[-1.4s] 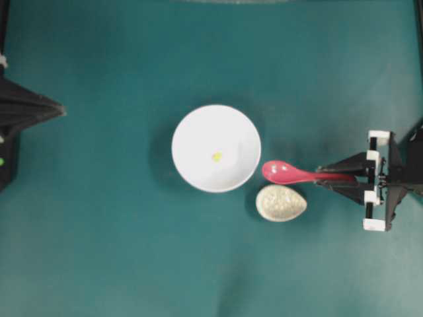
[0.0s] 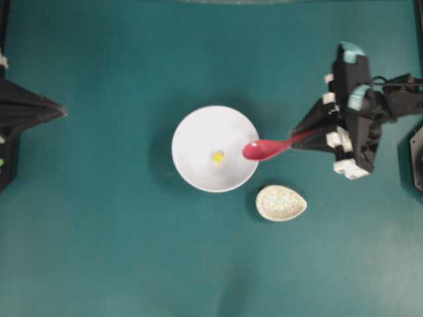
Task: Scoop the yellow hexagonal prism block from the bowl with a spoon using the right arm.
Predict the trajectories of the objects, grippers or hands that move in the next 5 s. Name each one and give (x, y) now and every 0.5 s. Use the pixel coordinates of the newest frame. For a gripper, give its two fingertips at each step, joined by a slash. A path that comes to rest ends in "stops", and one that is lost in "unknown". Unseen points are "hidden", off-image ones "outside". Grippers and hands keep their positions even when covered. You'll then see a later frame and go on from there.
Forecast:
red spoon: (276, 146) (265, 144) (255, 145) (251, 151) (246, 155) (235, 150) (225, 145) (219, 142) (216, 140) (213, 138) (216, 140)
yellow hexagonal block: (217, 157) (217, 157) (217, 157) (217, 157) (216, 155) (208, 148) (200, 141) (195, 137) (195, 135) (205, 137) (205, 139)
robot's right gripper: (295, 151)/(293, 127) (273, 152)/(271, 129) (267, 148)/(267, 126) (257, 154)/(257, 132) (252, 157)/(252, 136) (242, 157)/(243, 136) (236, 150)/(238, 129) (235, 148)/(238, 127) (234, 149)/(237, 128) (230, 145)/(234, 124) (231, 150)/(234, 128)

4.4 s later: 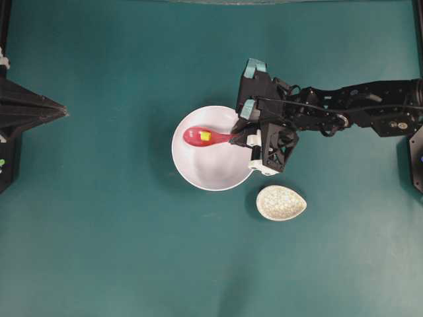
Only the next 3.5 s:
red spoon: (212, 137) (215, 140) (219, 142) (226, 142) (229, 136) (230, 131) (232, 126) (236, 121)
yellow hexagonal block: (205, 136) (205, 138) (205, 141) (210, 140) (211, 134) (211, 130) (211, 126) (212, 121)
robot's right gripper: (231, 146)/(235, 125) (230, 147)/(233, 125) (240, 153)/(243, 131) (246, 153)/(249, 130) (251, 148)/(253, 124) (251, 142)/(253, 117) (254, 138)/(255, 111) (260, 133)/(261, 105)

